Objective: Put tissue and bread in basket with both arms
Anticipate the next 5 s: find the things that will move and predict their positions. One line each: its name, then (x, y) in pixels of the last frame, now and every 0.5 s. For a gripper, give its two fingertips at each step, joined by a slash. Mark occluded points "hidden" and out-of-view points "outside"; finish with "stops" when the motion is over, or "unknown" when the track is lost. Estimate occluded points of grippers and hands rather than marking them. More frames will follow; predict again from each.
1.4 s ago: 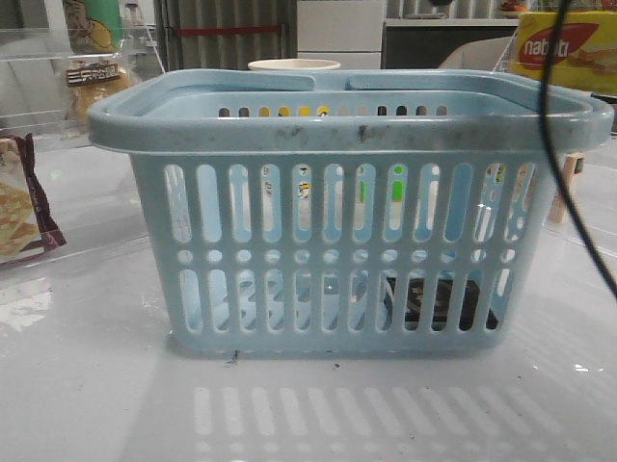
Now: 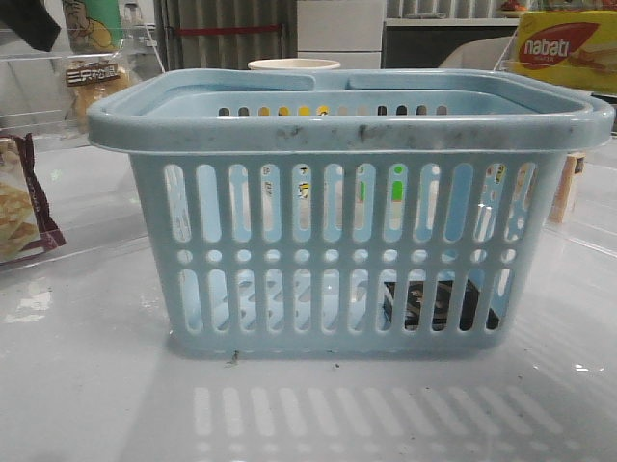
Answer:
bread in clear wrapper: (98, 93) (98, 93) (101, 93) (88, 23) (177, 23) (271, 60) (279, 171) (284, 241) stops
left gripper: (49, 48)/(0, 43) (104, 85)/(31, 76) (121, 74)/(84, 98) outside outside (256, 15)/(243, 31) outside outside outside outside outside

